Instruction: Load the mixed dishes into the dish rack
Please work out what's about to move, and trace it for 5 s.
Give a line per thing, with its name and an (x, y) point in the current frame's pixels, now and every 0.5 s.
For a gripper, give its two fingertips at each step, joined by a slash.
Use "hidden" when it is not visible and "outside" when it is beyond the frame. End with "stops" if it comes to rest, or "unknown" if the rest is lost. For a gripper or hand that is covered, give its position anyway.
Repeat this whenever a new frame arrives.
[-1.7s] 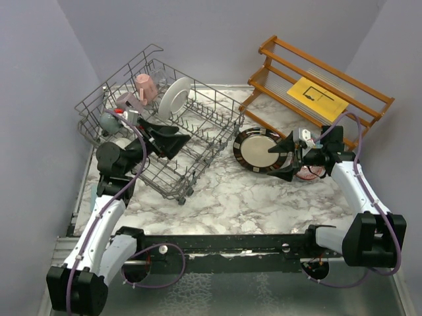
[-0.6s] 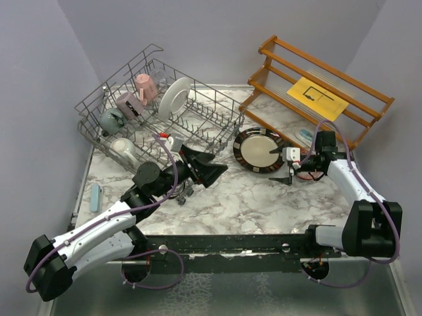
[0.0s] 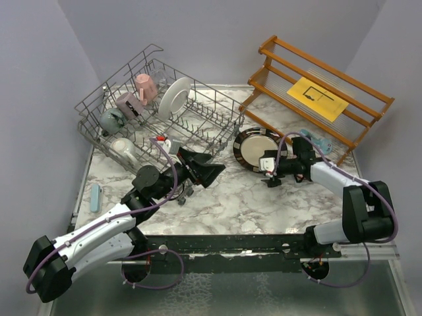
black plate with cream centre: (260, 150) (260, 150) (261, 151) (261, 150) (260, 143) (256, 148) (254, 169) (254, 177) (253, 180) (250, 184) (247, 185)
robot's left gripper: (212, 155)/(225, 165) (212, 155)/(224, 165) (212, 156)/(224, 166) (212, 154)/(226, 166) (218, 151)/(232, 166) (221, 148)/(233, 172) (230, 157)/(234, 184) (238, 170)/(239, 191) (241, 180)/(241, 185) (241, 189)/(241, 190) (231, 196)/(231, 197)
robot's right gripper: (262, 180)/(260, 159) (262, 175)/(261, 166) (264, 173)/(263, 167) (265, 162)/(264, 160) (266, 150)/(266, 147) (265, 153)/(264, 151) (267, 171)/(267, 169) (267, 178)/(267, 176) (265, 179)/(265, 177) (265, 180)/(264, 177) (264, 183)/(257, 155)

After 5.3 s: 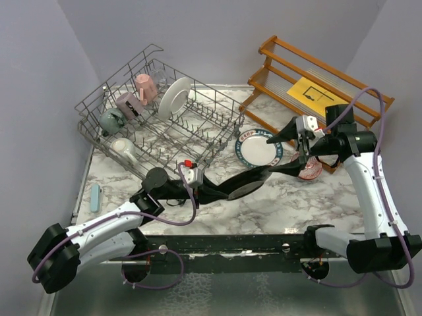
black plate with cream centre: (245, 183) (245, 179) (245, 170) (245, 160) (247, 144) (223, 97) (196, 87) (183, 89) (185, 93) (185, 98) (186, 105)
robot's left gripper: (229, 194)/(229, 195) (228, 191)/(228, 192) (228, 185)/(228, 186) (229, 175)/(229, 176) (234, 161)/(234, 162) (218, 106)/(218, 107) (178, 84)/(178, 84) (179, 94)/(179, 94) (179, 96)/(180, 96) (180, 100)/(181, 100) (182, 108)/(183, 108)
robot's right gripper: (269, 169)/(266, 142) (276, 158)/(278, 136) (276, 158)/(279, 138) (275, 159)/(278, 139) stops

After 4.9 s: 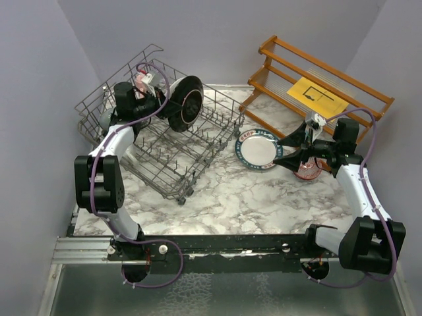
black plate with cream centre: (185, 104) (186, 107) (191, 106) (192, 106) (192, 106) (191, 105) (190, 96) (190, 85) (189, 88) (192, 98) (191, 107)
robot's left gripper: (182, 106)/(182, 106) (184, 110)/(184, 110) (181, 104)/(186, 108) (186, 103)/(192, 107) (190, 106)/(190, 106) (189, 103)/(189, 103) (186, 98)/(186, 98) (182, 74)/(182, 74) (180, 85)/(180, 86) (181, 91)/(181, 91) (182, 100)/(182, 100)

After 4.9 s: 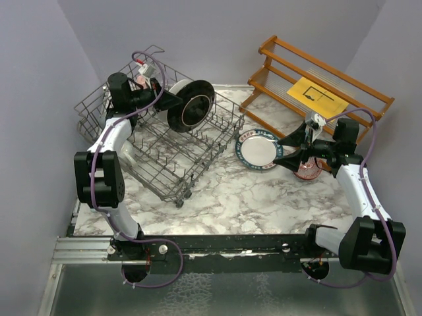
robot's left gripper: (182, 99)/(182, 99) (183, 103)/(183, 103) (185, 106)/(185, 106) (183, 95)/(184, 95) (182, 94)/(182, 94) (183, 101)/(183, 101) (185, 104)/(186, 105) (184, 98)/(189, 102) (168, 92)/(182, 101) (167, 126)/(179, 130) (166, 139)/(179, 144)
robot's right gripper: (274, 160)/(278, 142) (274, 160)/(278, 142) (274, 160)/(278, 142) (274, 160)/(278, 142) (274, 160)/(278, 142) (274, 160)/(278, 142) (274, 160)/(278, 142) (274, 160)/(278, 142) (274, 161)/(278, 142) (273, 163)/(274, 142) (267, 172)/(268, 148)

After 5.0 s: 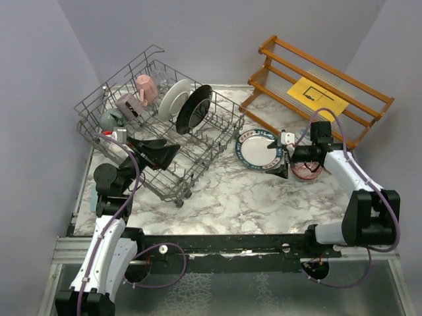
white plate with teal rim: (259, 149) (259, 149) (259, 149) (259, 149) (260, 147) (258, 148) (253, 166) (249, 180) stops
robot's left gripper: (166, 139)/(179, 144) (167, 138)/(178, 142) (168, 138)/(178, 142) (168, 138)/(178, 142) (171, 139)/(180, 145) (190, 140)/(200, 152) (217, 152)/(224, 179) (241, 165)/(240, 192) (240, 181)/(239, 192) (240, 190)/(240, 191) (234, 193)/(234, 194)
robot's right gripper: (266, 171)/(268, 147) (262, 176)/(262, 158) (262, 171)/(262, 163) (263, 169)/(262, 167) (263, 163)/(263, 161) (264, 159)/(264, 157) (264, 175)/(264, 173) (264, 185)/(264, 183) (263, 187)/(263, 184) (264, 189)/(261, 179) (271, 164)/(270, 139)

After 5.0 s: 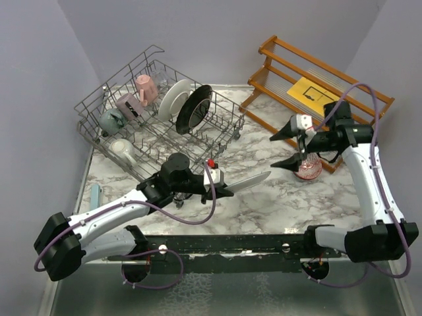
white plate with teal rim: (247, 183) (241, 145) (232, 133) (223, 120) (214, 108) (213, 113) (213, 120) (212, 123) (215, 124) stops
robot's left gripper: (234, 194)/(234, 194) (231, 160)/(231, 161) (211, 111)/(211, 111) (210, 109)/(210, 109) (211, 111)/(211, 111) (211, 115)/(211, 116) (210, 121)/(211, 121) (211, 125)/(211, 126) (208, 122)/(212, 125) (202, 115)/(209, 121) (192, 118)/(205, 127)
robot's right gripper: (271, 165)/(269, 140) (275, 157)/(281, 139) stops

